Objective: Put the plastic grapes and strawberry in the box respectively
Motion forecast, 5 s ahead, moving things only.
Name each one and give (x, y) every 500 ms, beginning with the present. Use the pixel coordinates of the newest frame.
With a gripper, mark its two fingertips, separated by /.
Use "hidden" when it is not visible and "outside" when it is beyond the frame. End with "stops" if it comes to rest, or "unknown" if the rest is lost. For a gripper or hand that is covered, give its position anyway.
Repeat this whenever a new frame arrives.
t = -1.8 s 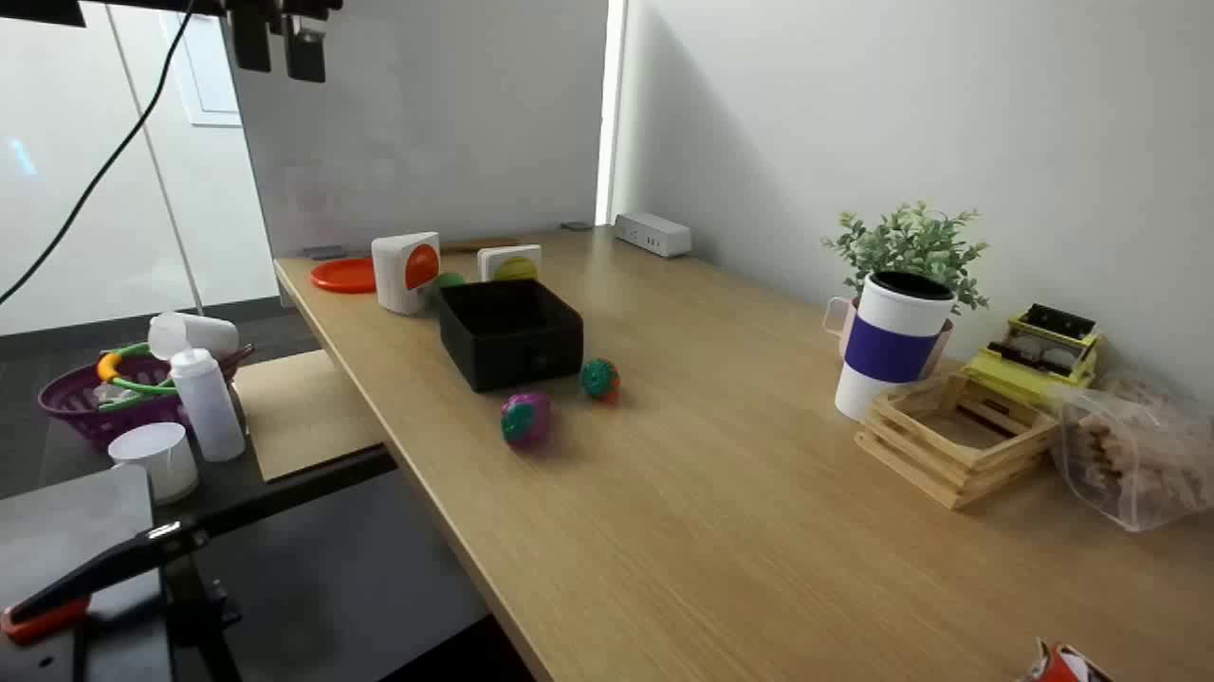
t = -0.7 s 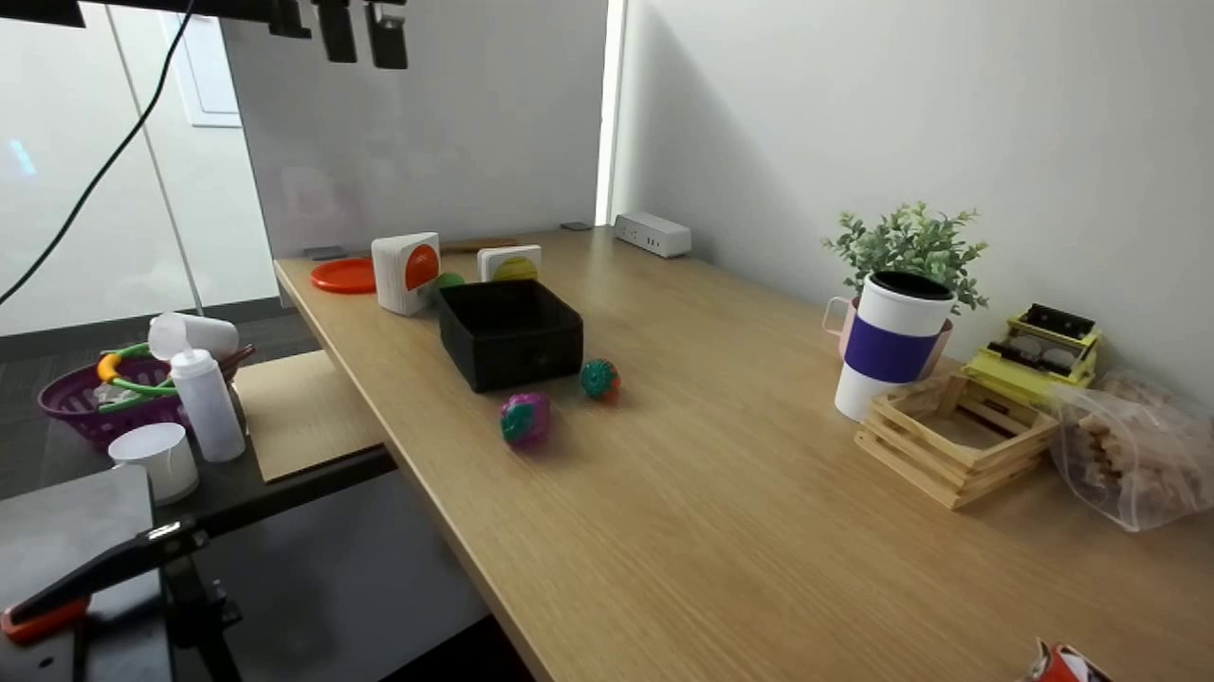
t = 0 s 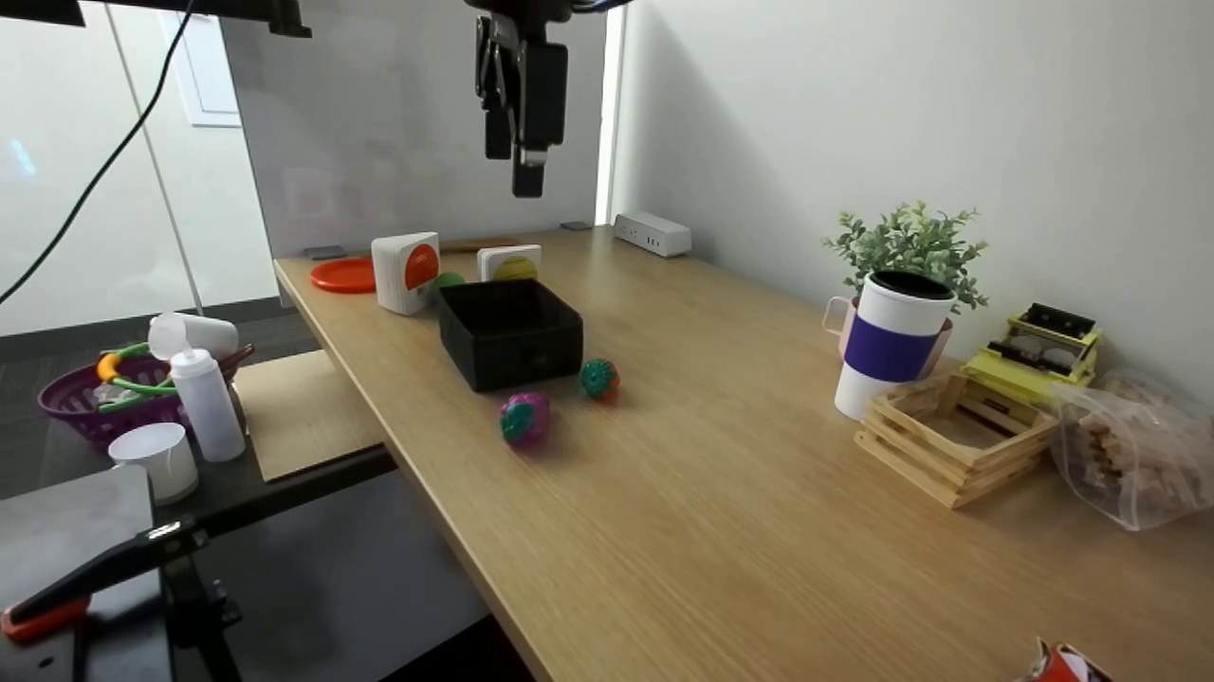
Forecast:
gripper: (531, 195)/(501, 160) (536, 204)/(507, 166) (525, 247)/(493, 203) (489, 300)/(444, 243) (500, 317)/(449, 266) (521, 383)/(462, 347) (516, 396)/(456, 357) (551, 381)/(498, 336) (521, 430)/(451, 386) (522, 428)/(455, 382) (522, 451)/(461, 398)

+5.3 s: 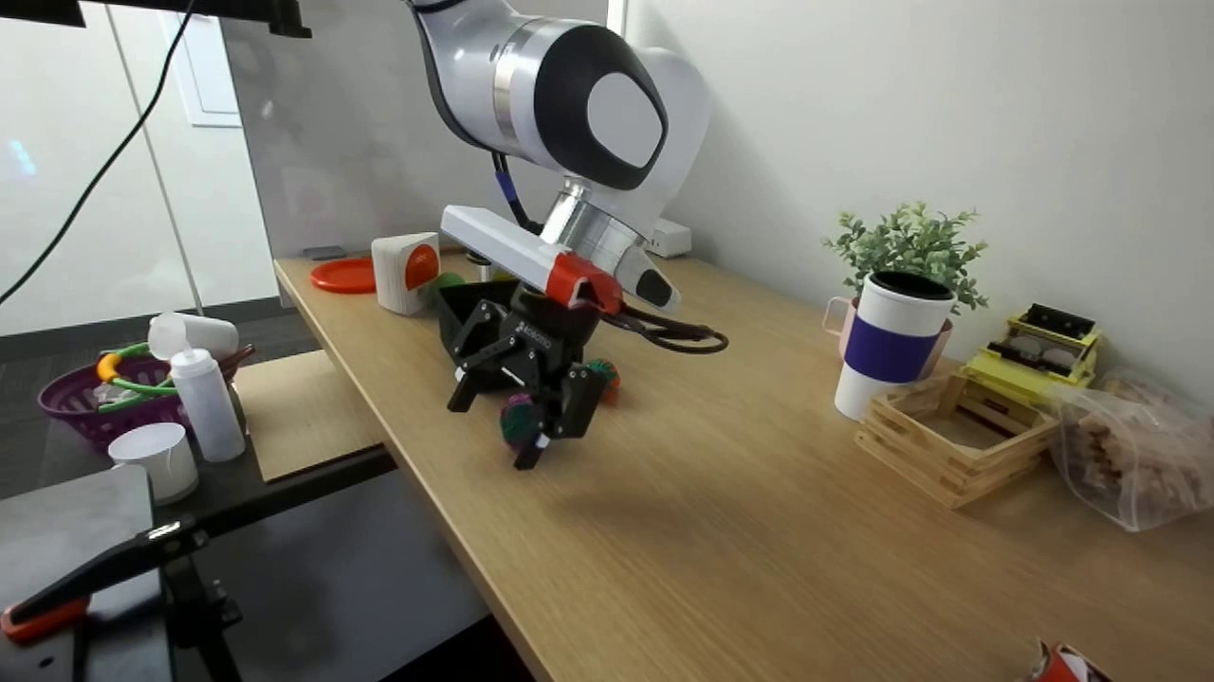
purple plastic grapes: (525, 419) (525, 419) (525, 419) (525, 419) (525, 418) (522, 411) (528, 400) (536, 377) (548, 312) (542, 256) (525, 264)
gripper: (523, 466)/(460, 414) (536, 457)/(475, 408) (560, 441)/(501, 396) (556, 426)/(504, 380) (554, 427)/(504, 382) (541, 429)/(511, 401) (540, 426)/(514, 402) (553, 398)/(528, 377) (577, 319)/(548, 309) (562, 257)/(533, 253) (546, 271)/(520, 261)

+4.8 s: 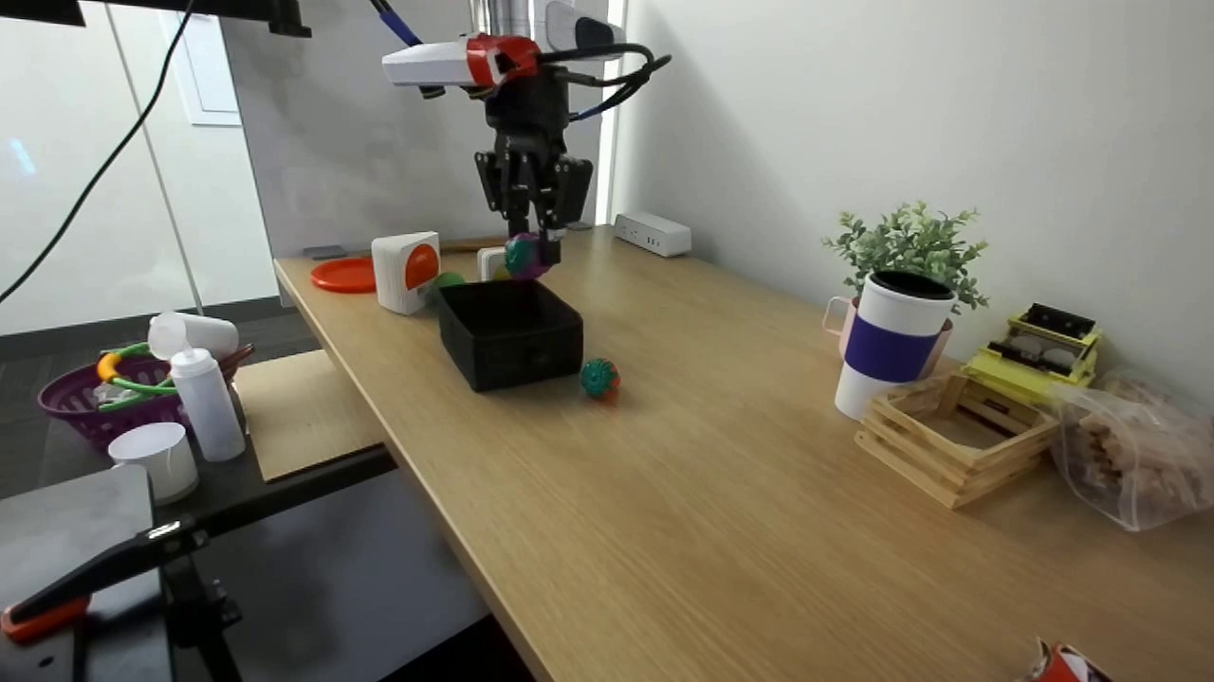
purple plastic grapes: (531, 254) (515, 280) (495, 318) (495, 337) (497, 341) (503, 342) stops
gripper: (551, 263)/(523, 255) (535, 288)/(511, 275) (513, 330)/(490, 316) (512, 348)/(490, 333) (514, 351)/(492, 336) (519, 352)/(489, 332) (532, 347)/(485, 318) (546, 322)/(496, 297) (564, 278)/(512, 259) (588, 291)/(534, 272) (593, 331)/(538, 307)

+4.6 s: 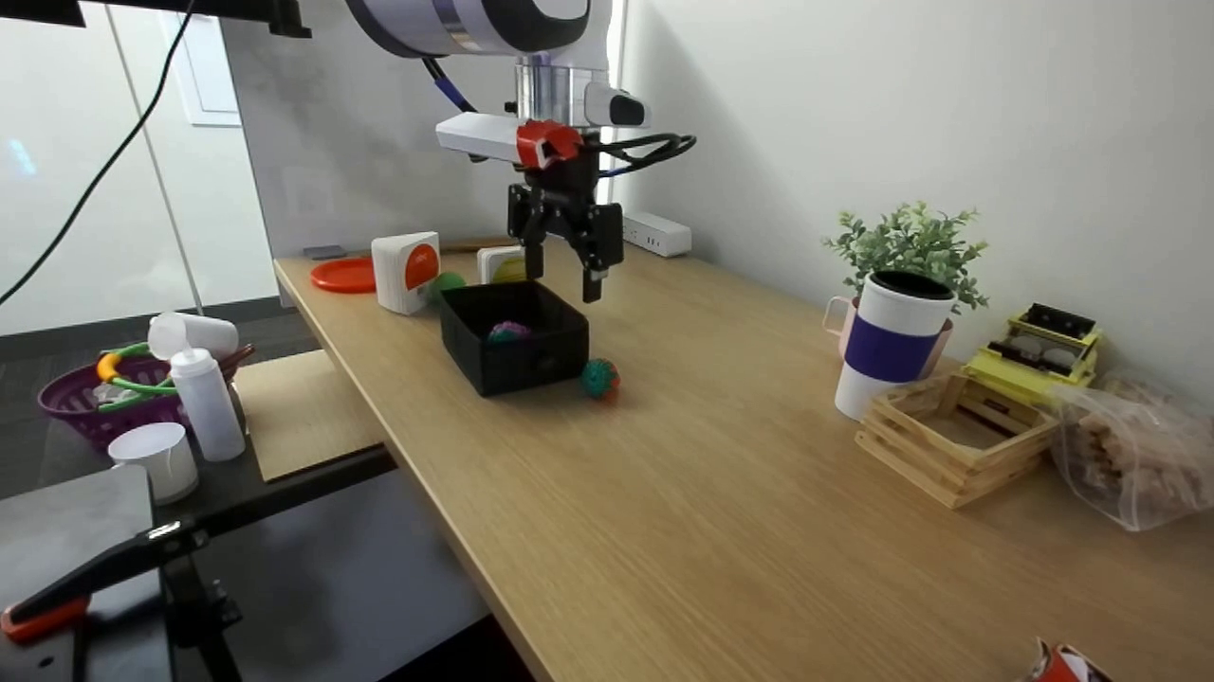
gripper: (591, 298)/(537, 278) (594, 338)/(539, 314) (598, 371)/(542, 342) (591, 380)/(534, 350) (604, 368)/(547, 339) (607, 369)/(549, 341) (628, 378)/(565, 353) (653, 373)/(589, 350) (658, 365)/(597, 341) (645, 361)/(589, 332) (659, 369)/(601, 340)

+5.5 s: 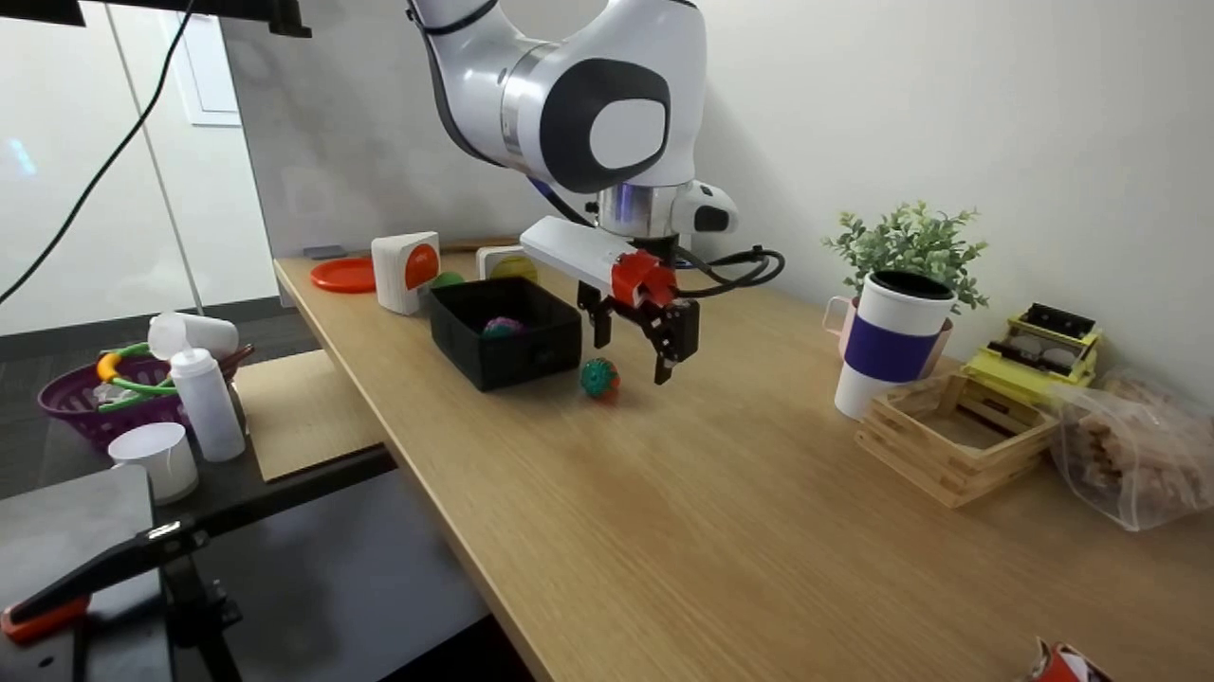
red and green plastic strawberry: (599, 381) (599, 381) (599, 381) (600, 381) (604, 380) (612, 364) (624, 332) (635, 300) (623, 273) (594, 256) (558, 265)
gripper: (660, 378)/(603, 347) (652, 383)/(596, 351) (640, 398)/(585, 364) (636, 402)/(583, 370) (624, 397)/(595, 379) (624, 393)/(596, 376) (641, 365)/(611, 352) (662, 317)/(629, 309) (653, 278)/(620, 274) (615, 265)/(583, 261) (580, 270)/(549, 267)

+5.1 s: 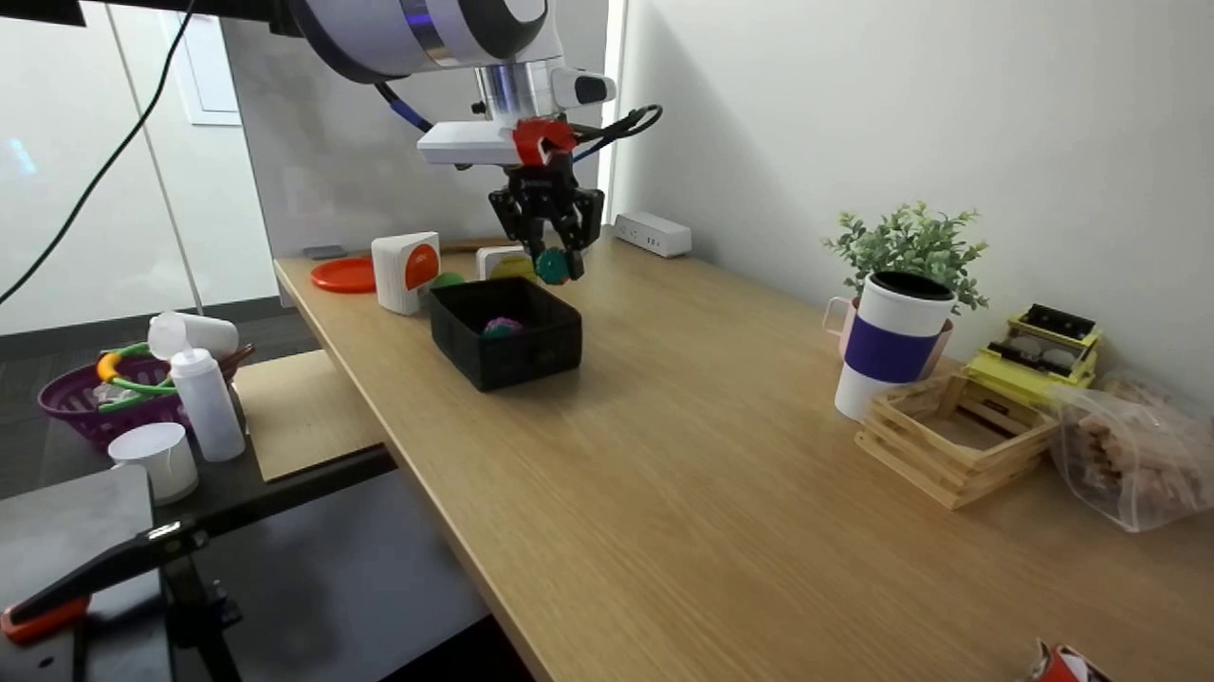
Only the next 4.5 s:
red and green plastic strawberry: (554, 267) (531, 300) (527, 314) (529, 317) (529, 326) (529, 338) stops
gripper: (575, 274)/(544, 270) (551, 308)/(520, 304) (548, 322)/(517, 318) (548, 327)/(517, 323) (553, 327)/(514, 321) (561, 326)/(501, 317) (561, 326)/(501, 317) (562, 325)/(502, 316) (567, 296)/(507, 290) (574, 263)/(513, 259)

